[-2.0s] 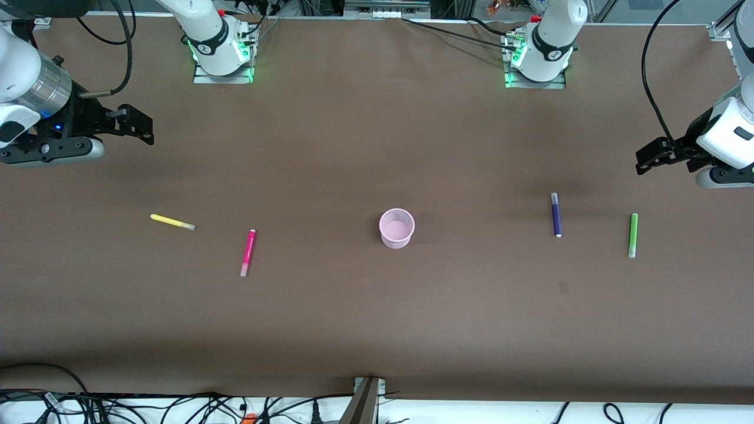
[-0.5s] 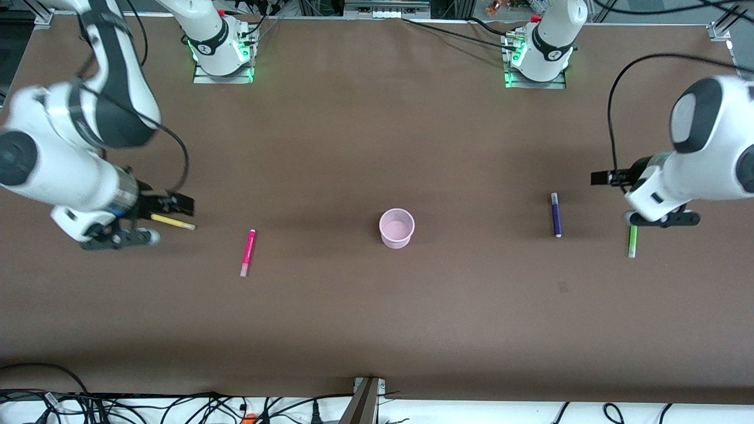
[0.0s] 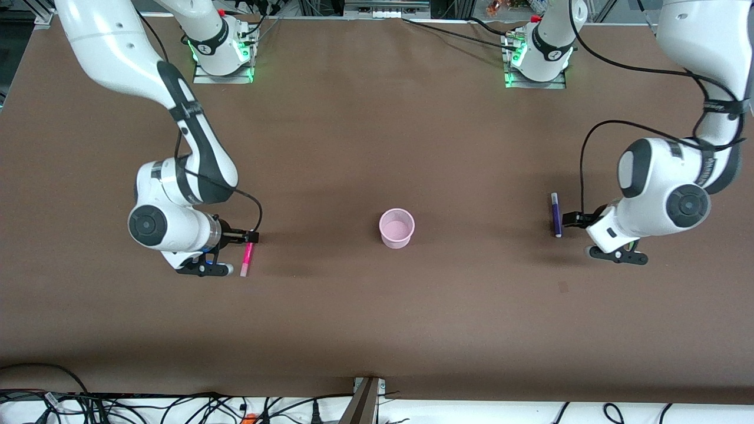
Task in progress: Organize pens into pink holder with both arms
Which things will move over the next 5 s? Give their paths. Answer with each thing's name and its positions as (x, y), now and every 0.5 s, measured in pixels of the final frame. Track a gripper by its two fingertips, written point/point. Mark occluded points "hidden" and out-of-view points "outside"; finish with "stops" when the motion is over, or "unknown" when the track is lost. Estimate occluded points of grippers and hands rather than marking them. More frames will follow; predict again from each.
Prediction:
pink pen: (249, 253) (249, 253) (249, 253) (246, 253) (243, 252) (243, 246) (239, 231) (233, 215) (249, 206) (265, 204) (279, 206)
purple pen: (556, 214) (556, 214) (555, 214) (560, 212) (546, 205) (489, 197) (425, 205) (414, 234) (395, 231) stops
robot's left gripper: (568, 223)/(601, 228) (547, 227)/(577, 232) (551, 229)/(566, 231) (555, 229)/(560, 230) (553, 221)/(559, 223) (473, 208)/(478, 212) (406, 208)/(408, 215) (400, 233)/(400, 240) (381, 228)/(381, 235) (380, 220)/(379, 238) (387, 209)/(387, 247)
robot's right gripper: (222, 237)/(252, 239) (228, 239)/(254, 243) (234, 232)/(259, 238) (240, 232)/(255, 235) (246, 233)/(251, 234) (248, 224)/(253, 226) (243, 205)/(248, 207) (237, 190)/(243, 193) (260, 182)/(265, 187) (280, 186)/(284, 192) (293, 189)/(297, 195)

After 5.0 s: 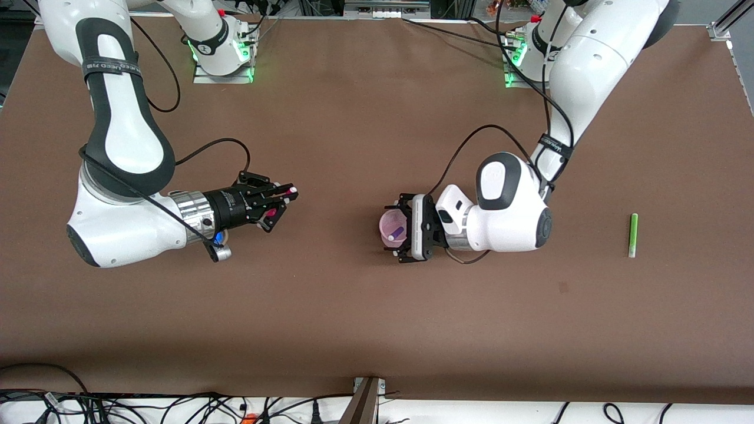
pink pen: (277, 206) (305, 208) (332, 209) (374, 210) (409, 208) (412, 208) (413, 209) (411, 211) (410, 213) (406, 220) (402, 226)
robot's left gripper: (386, 210)/(385, 247) (419, 196)/(425, 233) (476, 171)/(499, 203) (557, 168)/(598, 191) (609, 159)/(662, 172) (641, 156)/(689, 158) (637, 143)/(686, 145) (652, 139)/(700, 139) (655, 140)/(704, 139) stops
robot's right gripper: (292, 188)/(295, 194) (318, 191)/(321, 198) (349, 195)/(352, 203) (393, 202)/(395, 209) (429, 202)/(430, 209) (434, 200)/(435, 207) (430, 204)/(431, 211) (429, 205)/(430, 212) (425, 208)/(426, 214) (421, 209)/(423, 218) (403, 199)/(412, 229)

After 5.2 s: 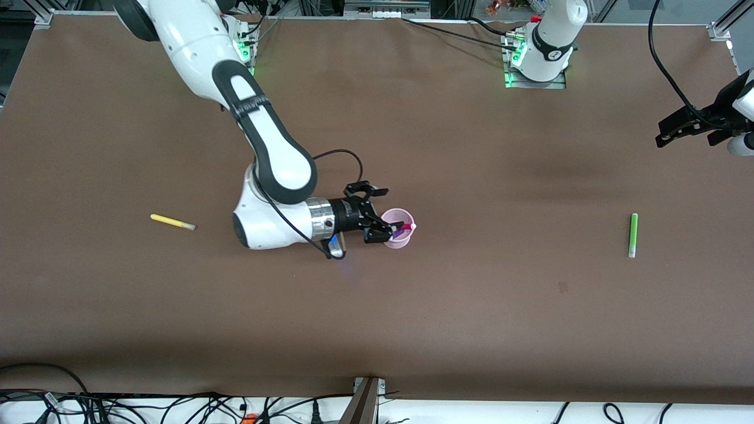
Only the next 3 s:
robot's left gripper: (658, 142)/(707, 141) (653, 142)/(701, 141) (649, 141)/(697, 141) (649, 141)/(697, 140) (649, 141)/(697, 140) (645, 139)/(692, 139) (642, 138)/(691, 139)
robot's right gripper: (388, 193)/(402, 223) (294, 204)/(315, 230) (237, 209)/(266, 228) (183, 181)/(221, 188) (144, 158)/(186, 158) (119, 138)/(164, 135) (100, 134)/(145, 131)

